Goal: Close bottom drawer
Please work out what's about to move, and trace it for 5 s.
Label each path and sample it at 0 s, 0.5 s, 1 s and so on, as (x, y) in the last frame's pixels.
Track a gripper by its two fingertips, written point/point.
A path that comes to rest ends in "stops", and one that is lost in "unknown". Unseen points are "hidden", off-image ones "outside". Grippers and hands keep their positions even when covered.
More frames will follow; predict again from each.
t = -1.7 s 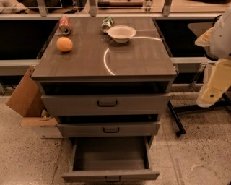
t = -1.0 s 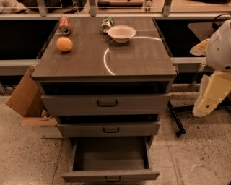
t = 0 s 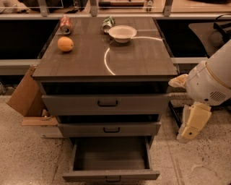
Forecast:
robot gripper with yellow fingers: (169, 83)/(180, 141) (164, 80)/(177, 138) (158, 87)/(170, 145) (154, 94)/(165, 153) (153, 95)/(165, 154) (144, 104)/(158, 159) (136, 116)/(150, 166) (130, 124)/(145, 171) (129, 130)/(144, 174) (127, 138)/(143, 180) (125, 146)/(141, 184)

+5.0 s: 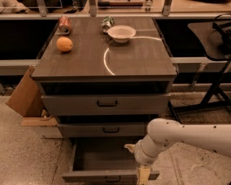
robot gripper with yellow fingers: (125, 146)/(141, 184) (124, 149)/(140, 184) (122, 152)/(139, 184) (122, 156)/(139, 184) (126, 160)/(142, 184) (129, 163)/(144, 184) (132, 172)/(144, 184) (136, 181)/(142, 184) (140, 184)/(142, 184) (139, 183)/(141, 184) (139, 181)/(141, 183)

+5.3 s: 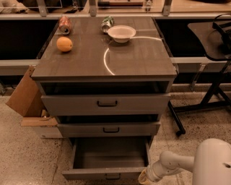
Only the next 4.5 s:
grey bottom drawer with black handle: (111, 158) (111, 156) (111, 154) (111, 148) (111, 145) (111, 144) (111, 142) (111, 140) stops
robot gripper with yellow fingers: (139, 180)/(140, 182) (139, 177)/(140, 180) (139, 174)/(140, 177) (138, 169)/(140, 172) (139, 163)/(140, 165) (137, 160)/(138, 163) (136, 155)/(137, 158) (133, 152)/(134, 154) (131, 148)/(132, 151) (130, 149)/(132, 151)

